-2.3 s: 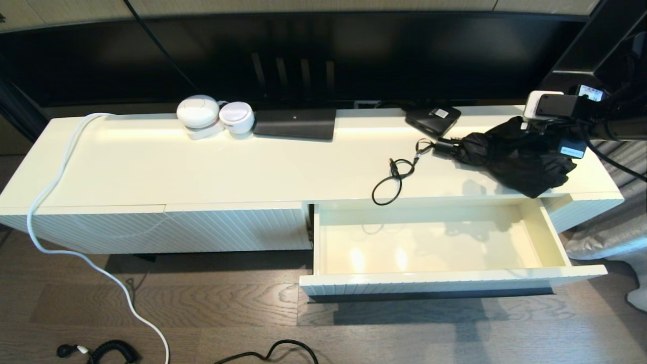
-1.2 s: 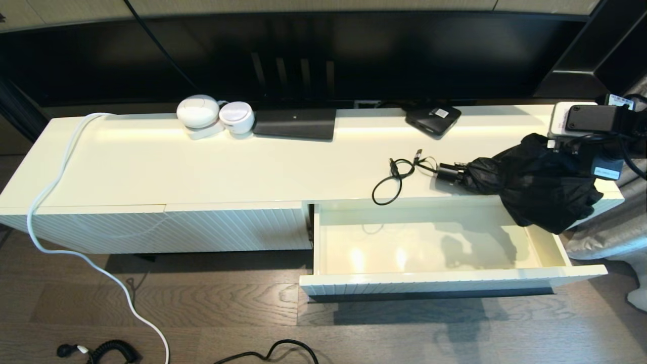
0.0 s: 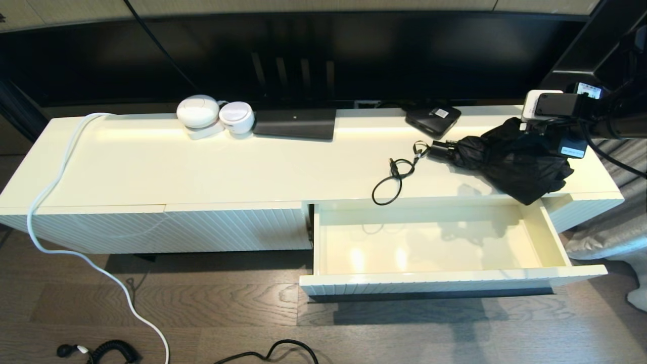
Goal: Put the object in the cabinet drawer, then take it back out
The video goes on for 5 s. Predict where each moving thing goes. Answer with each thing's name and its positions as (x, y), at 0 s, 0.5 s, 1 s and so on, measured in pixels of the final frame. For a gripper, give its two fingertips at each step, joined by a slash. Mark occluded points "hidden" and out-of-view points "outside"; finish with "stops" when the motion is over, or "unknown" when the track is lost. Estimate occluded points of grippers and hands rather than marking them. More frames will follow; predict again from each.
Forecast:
robot's right gripper: (529, 128)/(530, 127) (520, 145)/(528, 118) (546, 159)/(559, 112) (578, 235)/(581, 190) (595, 343)/(595, 341) (556, 348)/(556, 346) (507, 314)/(507, 313) (481, 303)/(481, 301) (469, 303)/(469, 302) (462, 296)/(462, 295) (459, 290)/(459, 289)

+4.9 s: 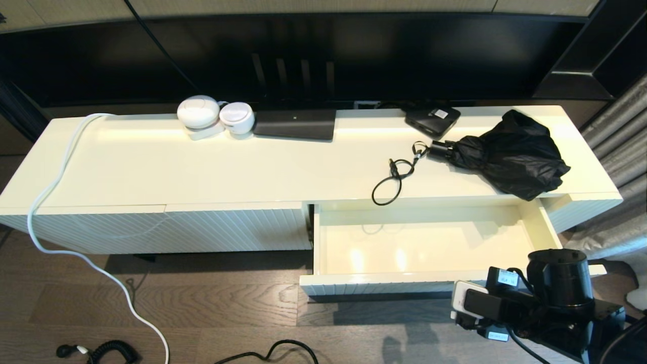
white cabinet drawer: (441, 248) (440, 241) (438, 232) (436, 220) (433, 210) (431, 200) (429, 193) stops
robot's right gripper: (459, 290)/(459, 289) (456, 281)/(456, 280) (449, 268)/(449, 267) (445, 254)/(445, 253) (440, 241)/(441, 240) (439, 230)/(439, 229) (437, 218)/(437, 217) (446, 221)/(446, 220) (498, 214)/(498, 213) (646, 274)/(646, 273) outside

